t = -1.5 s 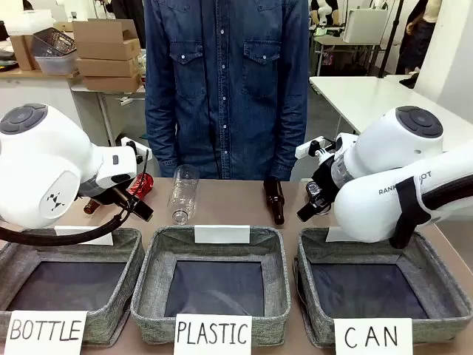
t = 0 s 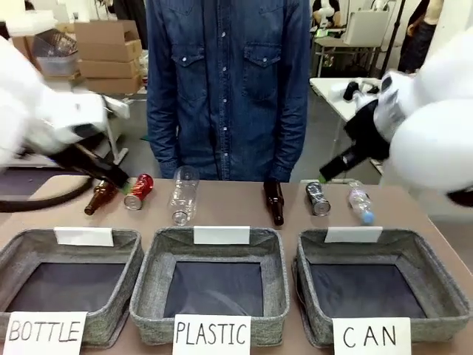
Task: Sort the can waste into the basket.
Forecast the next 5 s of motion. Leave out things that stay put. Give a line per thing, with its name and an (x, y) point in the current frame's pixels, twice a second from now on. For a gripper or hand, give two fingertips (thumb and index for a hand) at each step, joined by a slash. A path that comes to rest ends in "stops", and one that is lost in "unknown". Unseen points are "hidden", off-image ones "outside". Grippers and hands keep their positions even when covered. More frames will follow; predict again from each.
small plastic bottle with blue cap: (361, 201) (361, 201) (361, 201) (361, 201) (361, 201) (366, 203) (259, 35) hidden hidden (211, 286) (212, 287)
hand on the right: outside outside outside outside (310, 141)/(311, 149) (353, 200)/(379, 206) (240, 37)/(260, 27) outside outside (197, 235)/(214, 251) (246, 160)/(249, 169)
robot's left gripper: (128, 191)/(100, 176) (67, 171)/(39, 150) (46, 175)/(38, 174) outside outside/(7, 100) outside stops
robot's right gripper: (347, 162)/(319, 177) (354, 158)/(321, 178) (367, 133)/(339, 128) outside outside outside (467, 120)/outside (471, 122)/outside (442, 123)/(423, 83) (372, 140)/(348, 114) (336, 151)/(312, 128)

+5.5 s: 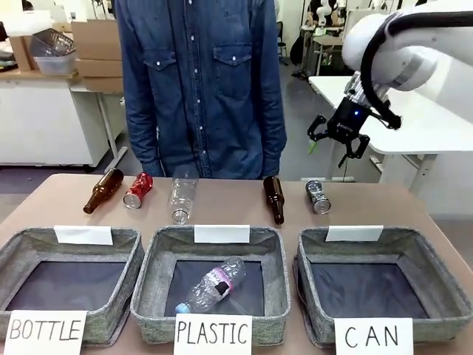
brown glass bottle: (105, 191) (105, 191) (105, 191) (103, 169) hidden hidden hidden (65, 283) (73, 287) (80, 289) (80, 289)
black and silver can: (318, 197) (316, 197) (315, 197) (315, 197) (316, 197) (317, 197) (320, 195) (330, 187) (350, 172) (320, 205) (320, 214)
hand on the left: outside outside (112, 160)/(96, 166) (119, 171)/(86, 172) (147, 85)/(125, 86) (176, 0)/(163, 0) (120, 159)/(87, 150) (93, 256)/(54, 245) (161, 133)/(162, 141) outside outside
hand on the right: outside outside outside outside outside outside outside (269, 180)/(275, 191) outside (258, 187)/(264, 197) (260, 185)/(271, 194)
robot's right gripper: (339, 168)/(310, 155) (317, 196)/(289, 190) (321, 204)/(292, 198) (329, 206)/(300, 201) (331, 213)/(301, 207) (317, 214)/(313, 213) (326, 214)/(308, 210) (334, 203)/(316, 198) (369, 186)/(343, 183) (339, 244)/(316, 246) (338, 241)/(314, 244)

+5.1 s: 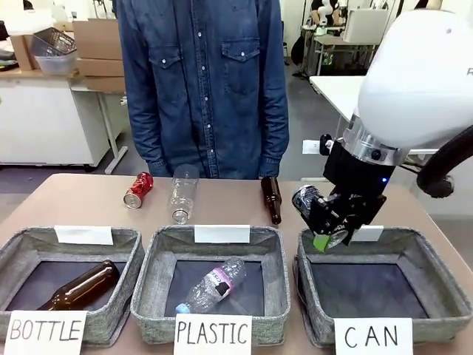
brown glass bottle: (271, 200) (247, 172) (224, 145) hidden hidden hidden (33, 254) (38, 263) (48, 279) (52, 283) (54, 283)
black and silver can: (320, 216) (341, 238) (362, 260) (347, 300) stops
hand on the left: outside outside outside (188, 177)/(183, 189) (154, 0)/(146, 0) outside (39, 255)/(1, 251) (73, 215)/(48, 216) (130, 149)/(124, 157) outside outside
hand on the right: (261, 185)/(273, 194) (241, 161)/(251, 175) (221, 136)/(228, 155) (223, 0)/(233, 0) outside (222, 53)/(233, 40) (262, 170)/(268, 178) (268, 180)/(273, 189) (266, 184)/(271, 194) (263, 187)/(269, 197) (262, 189)/(268, 199)
robot's left gripper: outside outside outside outside outside outside outside outside outside outside (103, 114)/(85, 131)
robot's right gripper: (340, 242)/(316, 245) (394, 281)/(379, 296) (415, 272)/(393, 291) (413, 264)/(387, 283) (392, 215)/(362, 218) outside (440, 161)/(434, 135) (444, 157)/(438, 130) stops

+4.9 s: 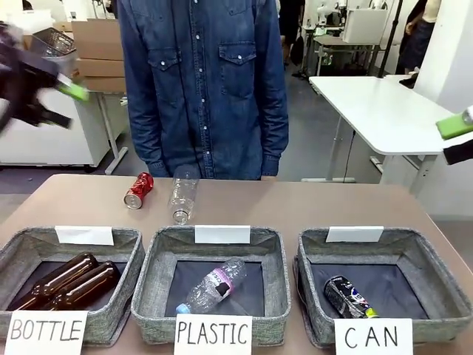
large clear plastic bottle: (183, 195) (183, 195) (190, 164) (206, 87) (218, 42) (211, 126) (203, 211) (197, 278) (194, 277) stops
small plastic bottle with blue cap: (212, 287) (212, 287) (212, 287) (212, 287) (212, 287) (214, 289) (215, 290) (218, 292) (227, 297) stops
hand on the left: outside outside (190, 140)/(187, 140) (204, 75)/(212, 66) (214, 39)/(228, 25) (212, 116)/(210, 112) (209, 192)/(193, 198) (208, 240)/(183, 253) (210, 169)/(207, 179) (183, 182)/(178, 193) (174, 190)/(167, 200)
hand on the right: (262, 189)/(268, 199) (265, 189)/(271, 199) (267, 189)/(273, 199) (267, 189)/(273, 199) (267, 189)/(273, 199) (269, 185)/(274, 195) (271, 182)/(276, 191) (271, 180)/(277, 189) (268, 186)/(273, 196) (260, 185)/(266, 196) (259, 187)/(265, 197)
robot's left gripper: (83, 97)/(70, 122) (125, 170)/(97, 165) (129, 165)/(101, 161) (134, 170)/(110, 168) (30, 153)/(11, 164) (21, 152)/(5, 166) (27, 151)/(11, 164) (58, 152)/(41, 162) (55, 153)/(39, 164) (133, 168)/(113, 169) (137, 188)/(115, 180)

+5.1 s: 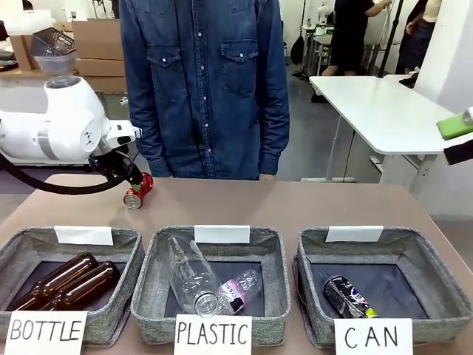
crushed red can: (138, 191) (138, 191) (137, 191) (137, 192) (130, 187) (98, 170) (76, 186) (144, 185) (220, 197) (292, 212) (364, 228)
hand on the left: (173, 190)/(166, 200) (181, 191)/(174, 201) (186, 191)/(179, 201) (185, 191)/(178, 201) outside outside outside outside outside outside outside
hand on the right: (259, 187)/(265, 197) (267, 191)/(273, 201) (270, 192)/(276, 203) outside outside outside outside outside outside outside outside
robot's left gripper: (137, 189)/(114, 181) (152, 188)/(129, 185) (146, 195)/(133, 193) (145, 194)/(135, 193) (142, 190)/(133, 189) (107, 177)/(98, 175) (78, 203)/(72, 197) (137, 190)/(133, 184) (336, 270)/(333, 252) (389, 248)/(387, 234) (401, 250)/(396, 231)
robot's right gripper: (445, 158)/(440, 130) (445, 158)/(440, 130) (445, 158)/(440, 130) (445, 158)/(440, 130) (445, 158)/(439, 130) (445, 158)/(440, 130) (445, 158)/(440, 130) (470, 170)/(466, 140) outside outside outside

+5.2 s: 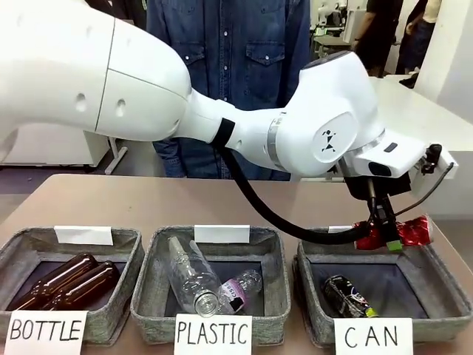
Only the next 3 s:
crushed red can: (393, 234) (366, 277) stops
robot's left gripper: (397, 248)/(392, 227) (395, 248)/(387, 218) (367, 225)/(358, 198) (225, 145)/(214, 135) (103, 123)/(96, 132) (58, 103)/(69, 125) (64, 101)/(71, 122)
robot's right gripper: outside outside outside outside (399, 95)/(390, 68) (339, 83)/(345, 35) (340, 81)/(346, 32)

